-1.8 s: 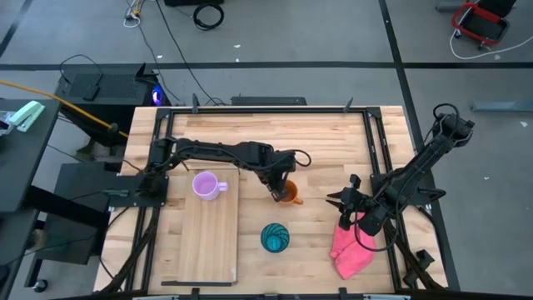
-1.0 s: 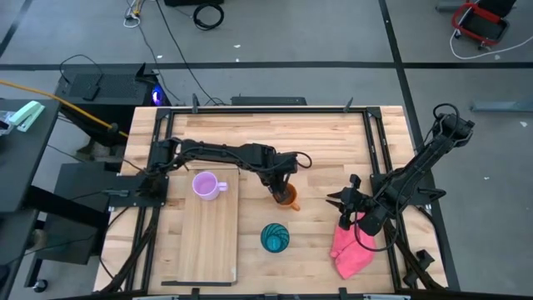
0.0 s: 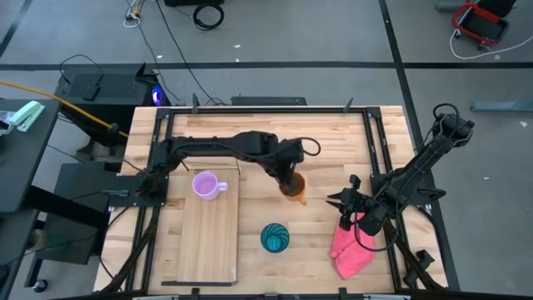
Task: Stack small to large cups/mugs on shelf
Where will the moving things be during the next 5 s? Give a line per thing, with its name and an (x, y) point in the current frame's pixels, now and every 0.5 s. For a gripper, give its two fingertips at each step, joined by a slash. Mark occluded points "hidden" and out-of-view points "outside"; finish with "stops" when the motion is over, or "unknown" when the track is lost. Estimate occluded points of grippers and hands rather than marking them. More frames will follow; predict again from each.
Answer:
orange mug: (292, 187) (285, 194) (278, 202) (271, 210) (271, 190) (261, 171) (241, 177) (224, 192) (215, 204) (206, 209) (206, 213)
robot's left gripper: (287, 175)/(288, 175) (264, 164)/(264, 164) (261, 184)/(262, 185) (259, 195)/(260, 196) (260, 180)/(261, 181) (248, 159)/(249, 160) (226, 157)/(228, 157) (211, 188)/(212, 188) (199, 201)/(200, 201) (193, 206)/(194, 207) (196, 210)/(197, 210)
robot's right gripper: (326, 201)/(328, 197) (330, 198)/(331, 194) (329, 202)/(330, 197) (329, 204)/(330, 200) (330, 211)/(331, 207) stops

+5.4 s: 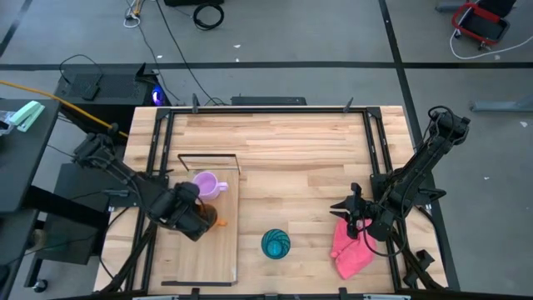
robot's left gripper: (196, 211)/(197, 211) (193, 215)/(194, 216) (194, 217)/(196, 217) (192, 216)/(196, 217) (198, 210)/(203, 212) (221, 206)/(225, 209) (254, 215)/(256, 217) (265, 227)/(266, 228) (269, 232)/(270, 233) stops
robot's right gripper: (330, 212)/(331, 207) (330, 212)/(331, 208) (330, 213)/(330, 208) (330, 213)/(330, 208) (330, 213)/(330, 209) (330, 213)/(330, 209) (330, 214)/(330, 210) (330, 214)/(330, 210) (329, 221)/(329, 216) (315, 238)/(313, 233) (297, 256)/(295, 251)

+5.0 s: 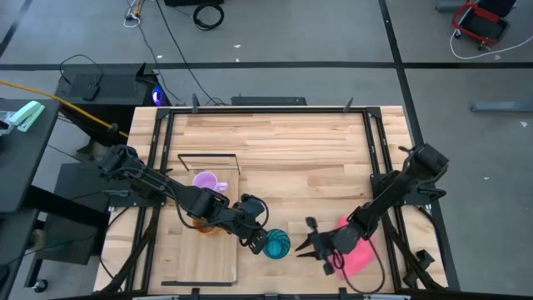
teal glass cup: (276, 243) (269, 242) (260, 237) stops
robot's left gripper: (267, 232)/(267, 232) (265, 232)/(265, 233) (264, 232)/(264, 232) (264, 230)/(264, 230) (255, 213)/(255, 213) (256, 215)/(256, 215) (255, 223)/(256, 224) (253, 217)/(255, 220) (249, 222)/(253, 226) stops
robot's right gripper: (297, 256)/(295, 251) (281, 255)/(280, 251) (273, 246)/(272, 243) (273, 245)/(272, 242) (279, 247)/(278, 243) (289, 243)/(288, 240) (299, 230)/(299, 227) stops

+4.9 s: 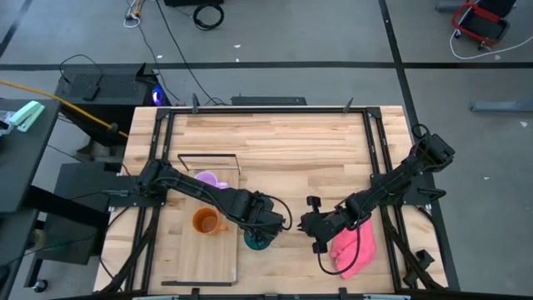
teal glass cup: (258, 236) (261, 240) (258, 238) (250, 231) (234, 240) (218, 249) (202, 257) stops
robot's left gripper: (252, 222)/(256, 226) (254, 225)/(254, 225) (263, 224)/(263, 224) (243, 217)/(243, 218) (231, 236)/(232, 236) (210, 236)/(211, 236) (191, 252)/(191, 252) (183, 248)/(183, 248) (186, 251)/(186, 251) stops

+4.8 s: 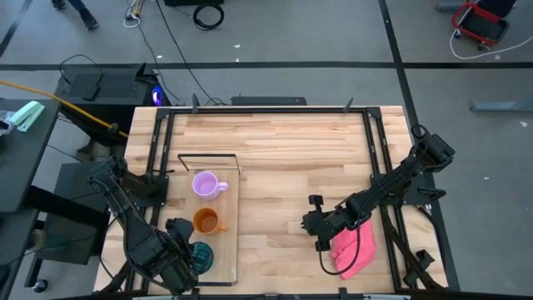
robot's left gripper: (187, 252)/(188, 252) (186, 252)/(189, 253) (185, 251)/(190, 253) (186, 247)/(193, 250) (181, 247)/(189, 251) (192, 229)/(198, 235) (199, 186)/(203, 195) (186, 164)/(191, 173) (187, 165)/(192, 175) (190, 180)/(193, 189) (174, 225)/(174, 238)
robot's right gripper: (302, 228)/(302, 225) (302, 228)/(302, 225) (302, 228)/(302, 225) (302, 228)/(302, 225) (302, 228)/(302, 225) (302, 228)/(302, 225) (298, 229)/(298, 226) (279, 224)/(279, 221) (281, 217)/(281, 214) (280, 225)/(280, 221) (321, 272)/(318, 267)

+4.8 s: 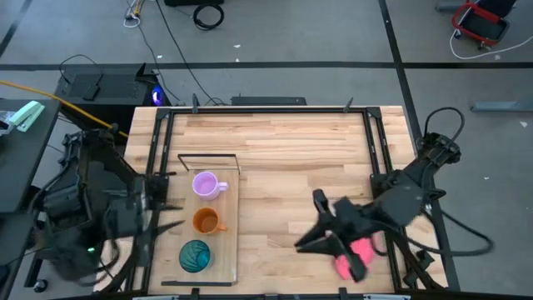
robot's left gripper: (185, 206)/(186, 217) (160, 242)/(158, 255) (162, 221)/(162, 233) (173, 212)/(174, 224) (207, 245)/(204, 258) (241, 215)/(236, 226) (199, 178)/(194, 189) (178, 152)/(177, 161) (170, 129)/(173, 138) (172, 163)/(169, 174) (166, 182)/(161, 192)
robot's right gripper: (295, 250)/(293, 245) outside/(352, 294) outside (357, 255)/(354, 251) (363, 223)/(359, 219) (378, 225)/(374, 221) (384, 213)/(380, 210) (379, 197)/(375, 194) (368, 186)/(365, 182) (361, 184)/(359, 181) (354, 189)/(352, 186)

